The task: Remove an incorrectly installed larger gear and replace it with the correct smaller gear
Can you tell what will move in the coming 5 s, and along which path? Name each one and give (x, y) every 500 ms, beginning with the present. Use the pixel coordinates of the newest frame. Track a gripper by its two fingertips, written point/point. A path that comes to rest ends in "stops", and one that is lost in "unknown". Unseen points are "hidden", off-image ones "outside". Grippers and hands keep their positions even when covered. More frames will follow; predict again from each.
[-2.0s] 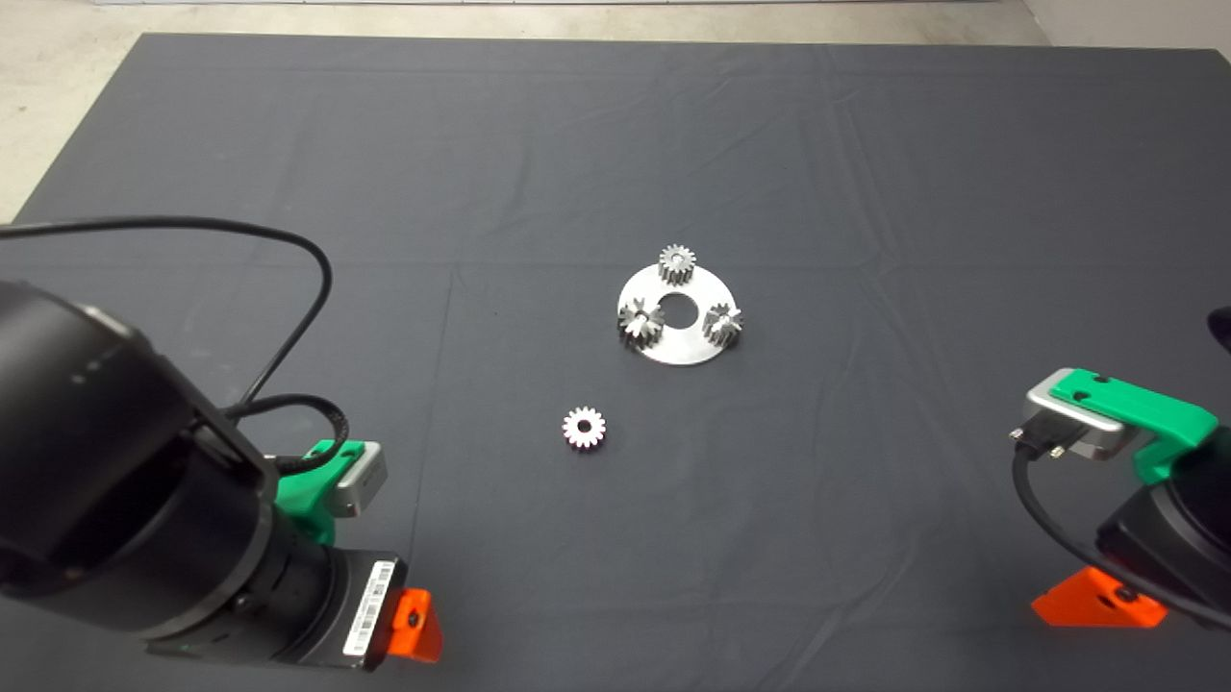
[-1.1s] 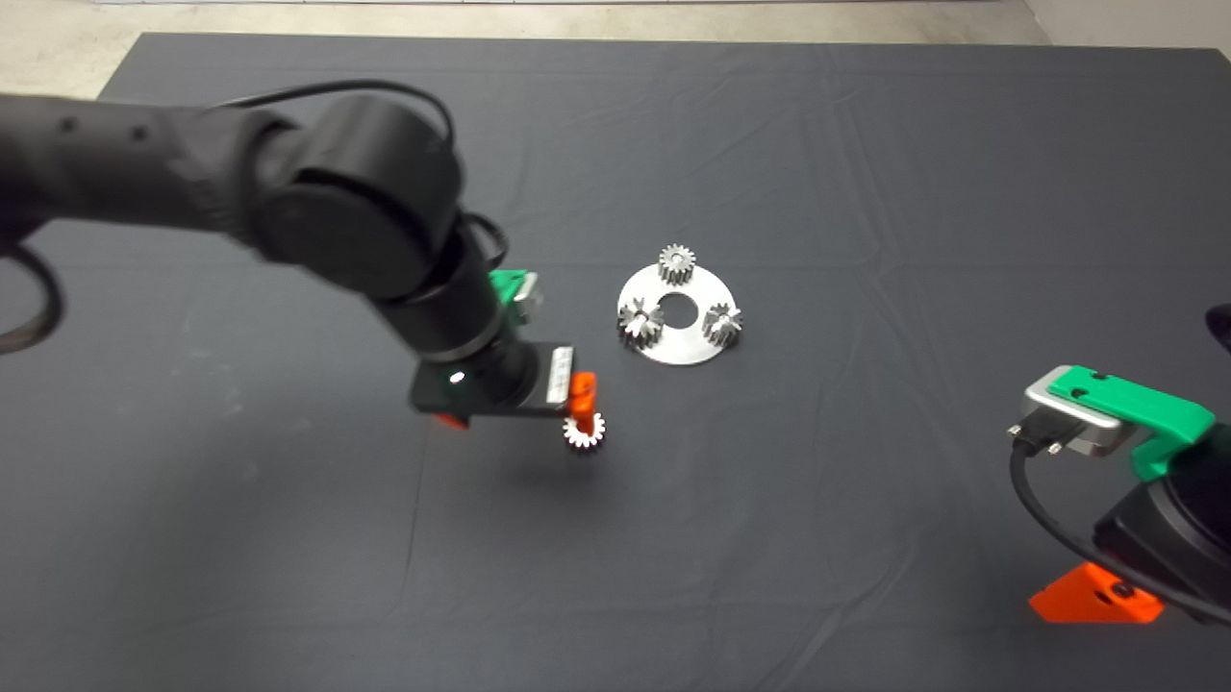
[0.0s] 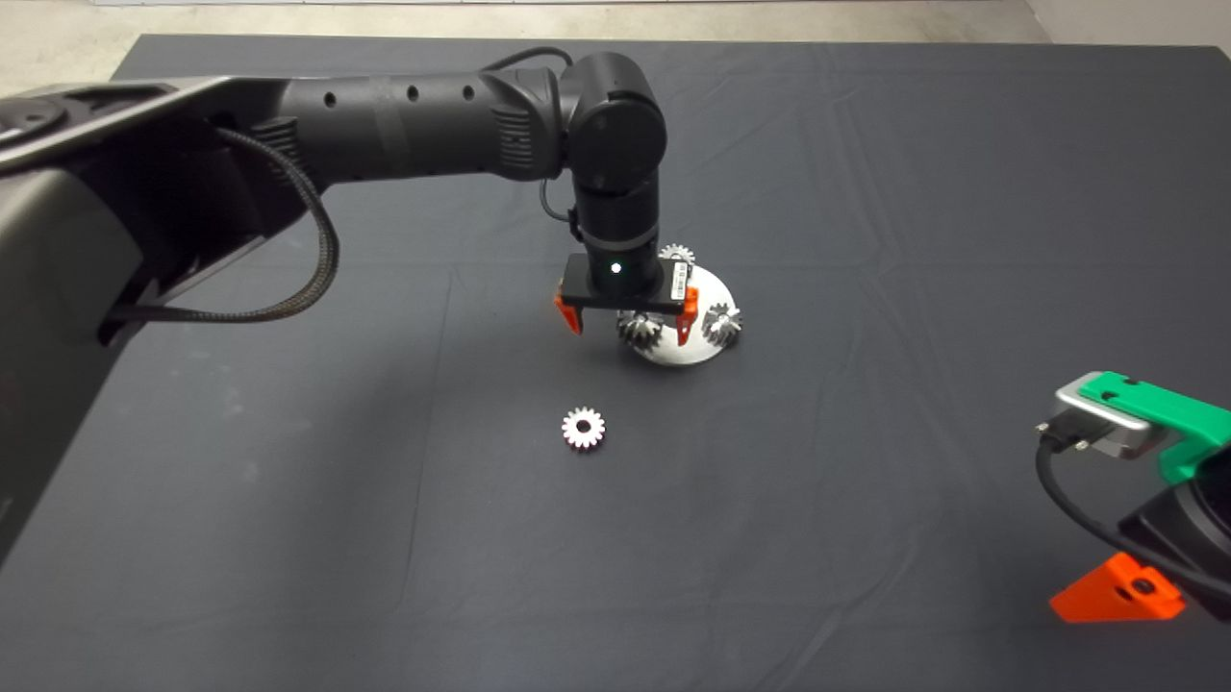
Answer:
robot's left gripper: (592, 333)/(678, 336) (584, 322)/(668, 328) (607, 316)/(690, 323) (612, 318)/(694, 326) (615, 316)/(695, 328) (613, 303)/(692, 317) stops

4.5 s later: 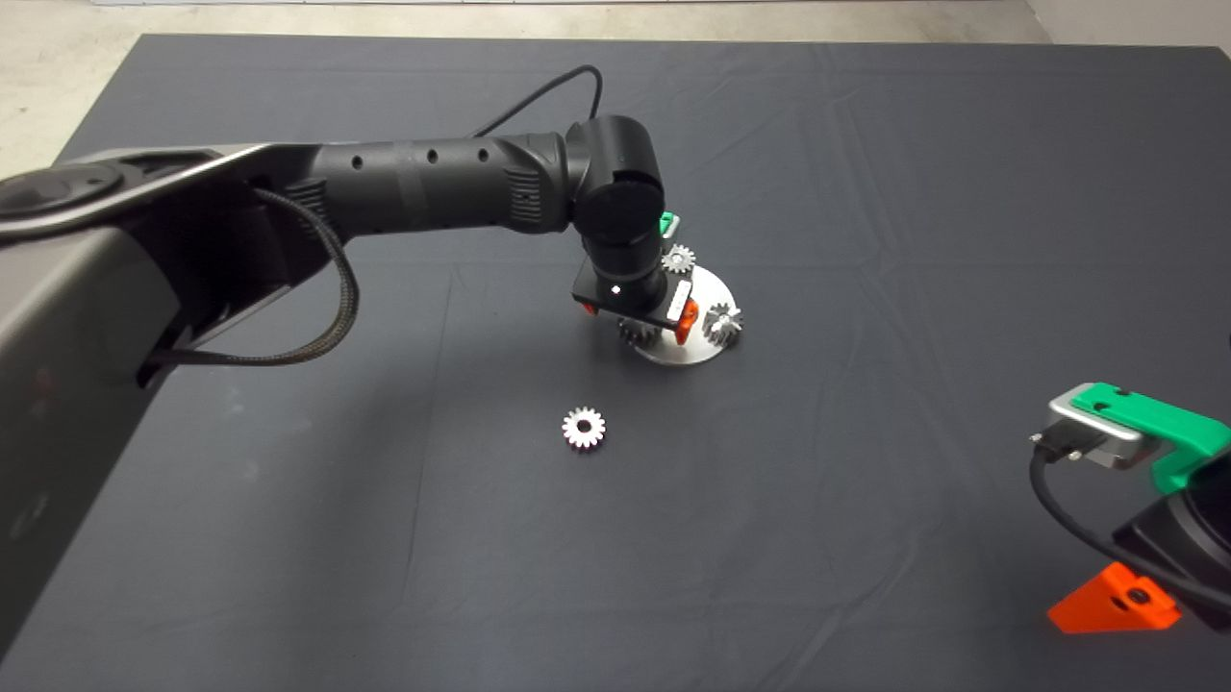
larger silver gear: (640, 323) (640, 323) (640, 323) (640, 323) (637, 323) (637, 325) (636, 324) (630, 319) (614, 302) (598, 285) (547, 306)
robot's left gripper: (607, 316)/(679, 335) (607, 309)/(676, 328) (609, 316)/(672, 334) (613, 316)/(667, 331) (617, 316)/(664, 330) (622, 318)/(663, 329) (626, 319)/(662, 329) (624, 320)/(658, 330) (618, 311)/(653, 320) (613, 268)/(651, 274) (511, 284)/(549, 285)

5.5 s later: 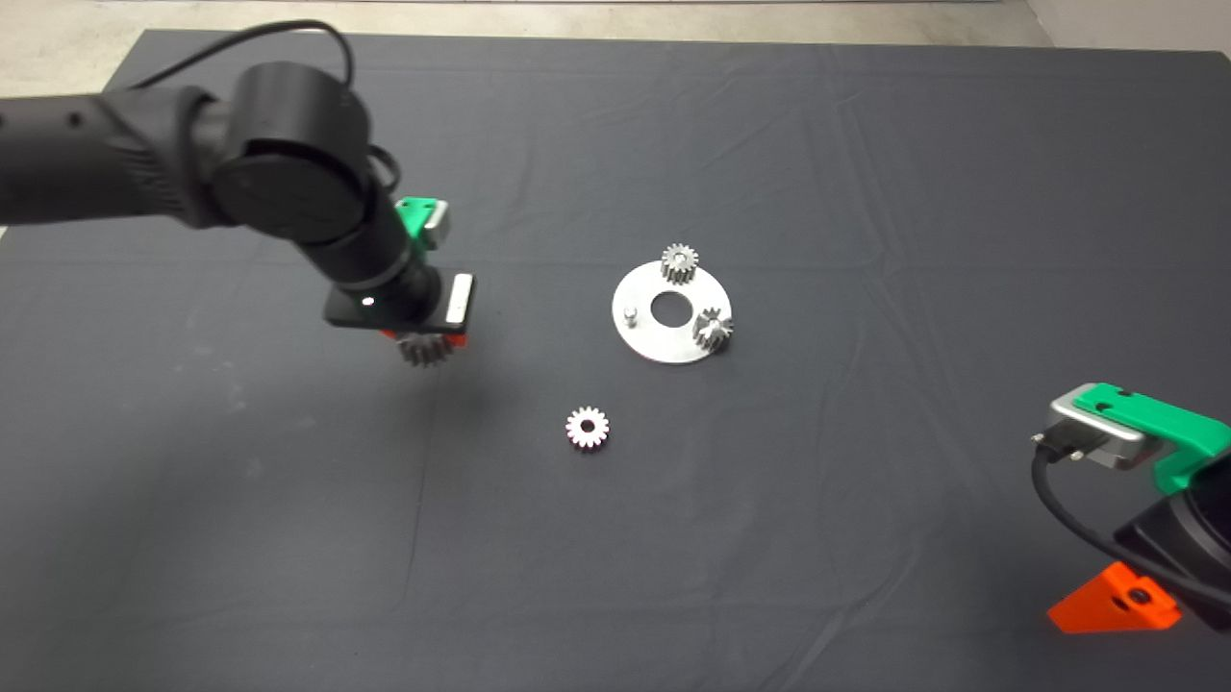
larger silver gear: (425, 344) (428, 385) (448, 400) (467, 400) (481, 399) (486, 398) (488, 400) (488, 405) stops
robot's left gripper: (420, 336)/(462, 337) (415, 373)/(457, 376) (436, 390)/(476, 392) (446, 392)/(486, 392) (473, 388)/(512, 389) (472, 386)/(510, 387) (479, 392)/(517, 393) (479, 404)/(517, 406) (474, 403)/(514, 404) (468, 402)/(516, 404) (459, 371)/(518, 375)

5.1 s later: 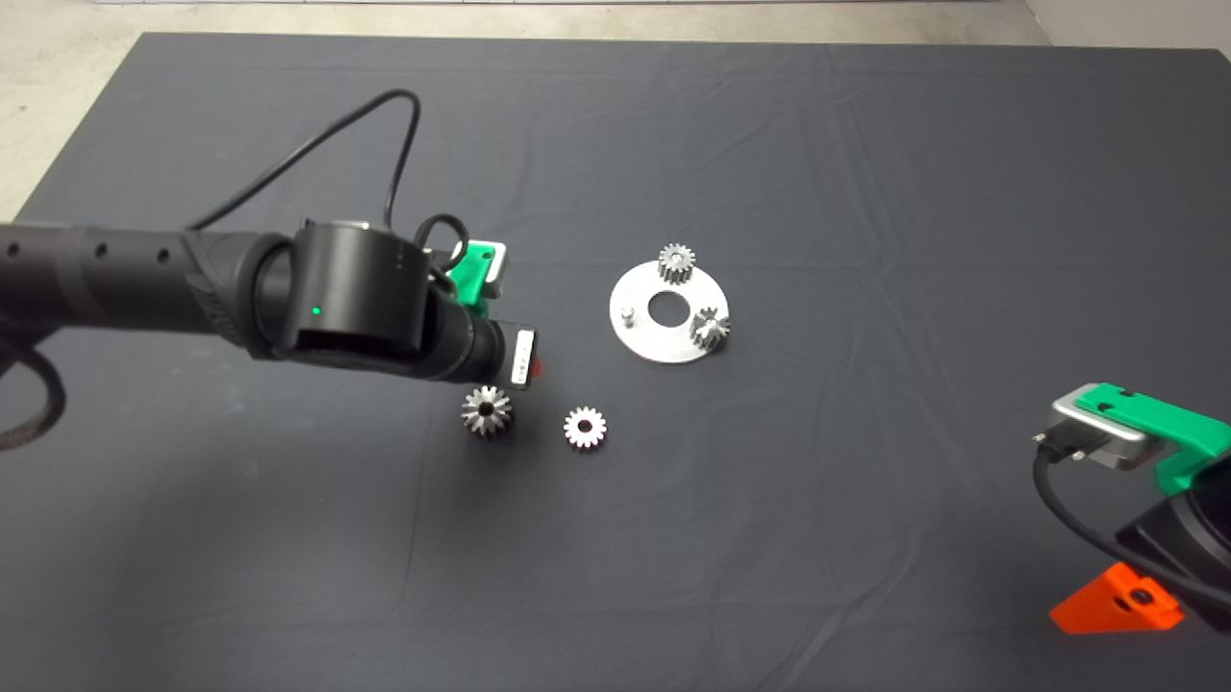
robot's left gripper: (470, 360)/(532, 366) (488, 411)/(570, 411) (502, 428)/(593, 427) (525, 401)/(611, 402) (524, 400)/(610, 401) (532, 428)/(615, 428) (552, 434)/(635, 431) (553, 431)/(635, 427) (566, 440)/(647, 438) (563, 437)/(643, 435) (557, 434)/(636, 433)

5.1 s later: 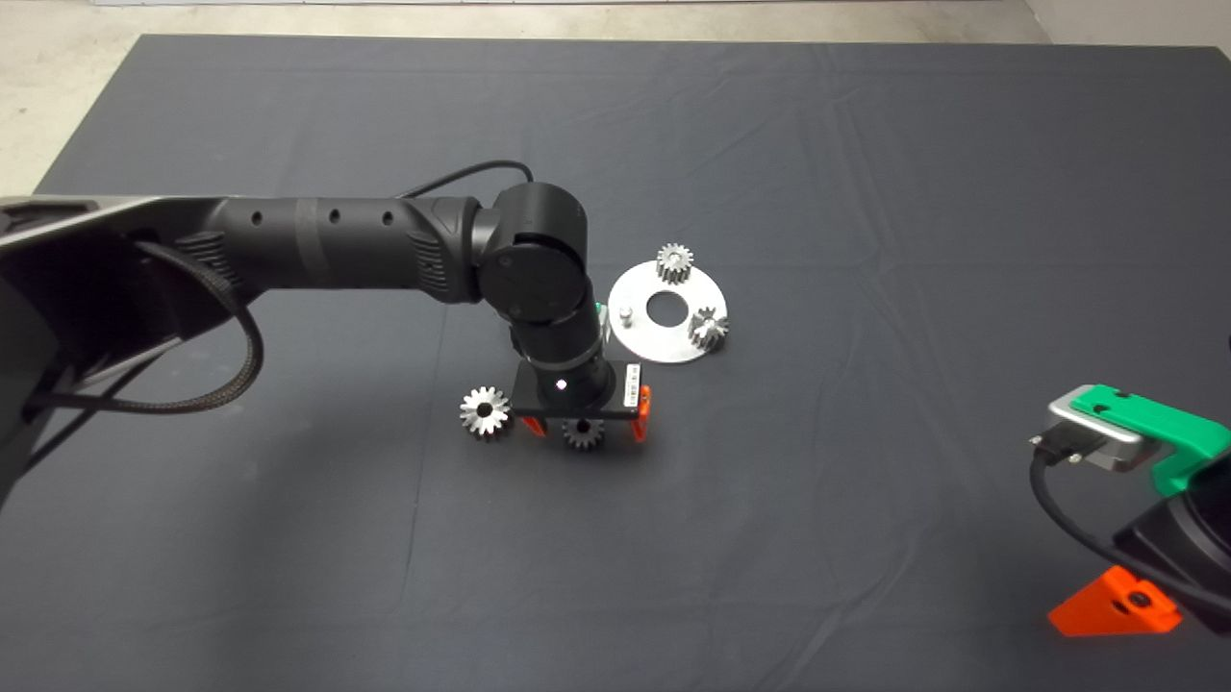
robot's left gripper: (557, 434)/(637, 433) (559, 432)/(639, 432) (558, 430)/(637, 430) (556, 437)/(634, 439) (555, 436)/(632, 438) (547, 431)/(623, 434) (551, 429)/(619, 432) (558, 429)/(618, 432) (570, 431)/(622, 435) (569, 431)/(614, 435) (570, 430)/(607, 433)

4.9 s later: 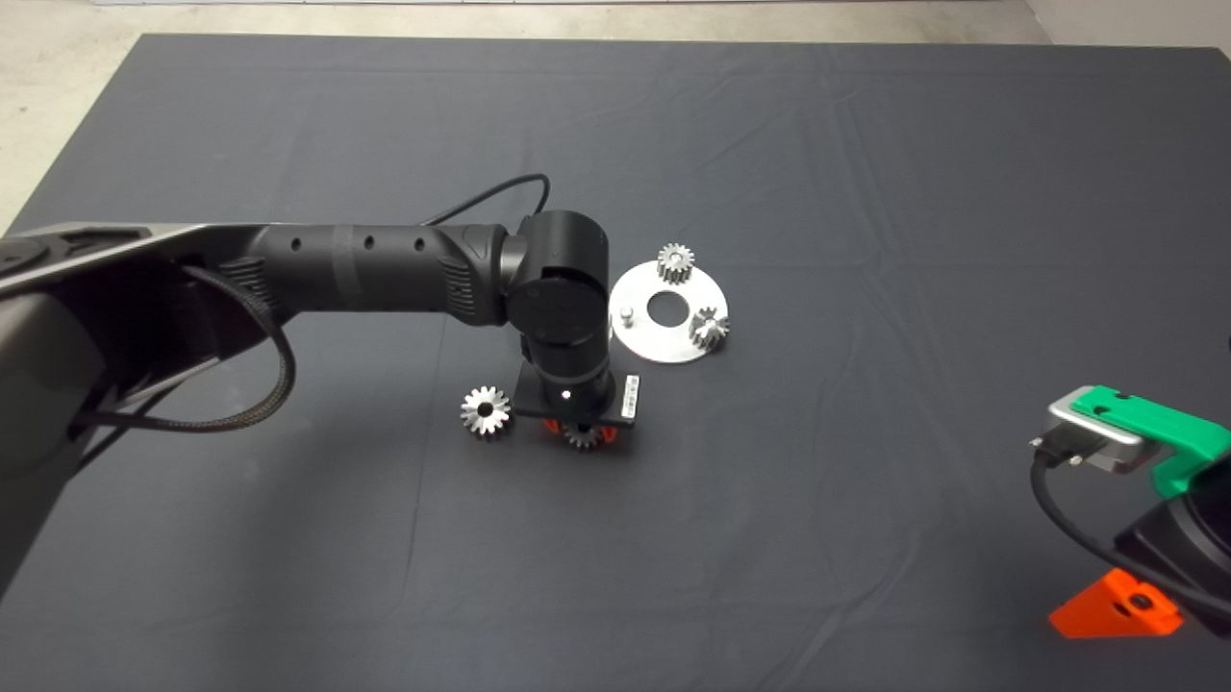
smaller silver gear: (583, 429) (583, 429) (583, 429) (583, 411) (596, 337) (595, 304) (608, 294) (601, 283) (592, 284) (591, 283) (612, 290)
robot's left gripper: (569, 430)/(609, 433) (573, 430)/(606, 432) (575, 430)/(605, 433) (575, 413)/(605, 416) (582, 333)/(612, 335) (589, 312)/(618, 313) (601, 297)/(630, 295) (595, 290)/(623, 287) (586, 291)/(613, 285) (584, 290)/(611, 285) (604, 296)/(632, 292)

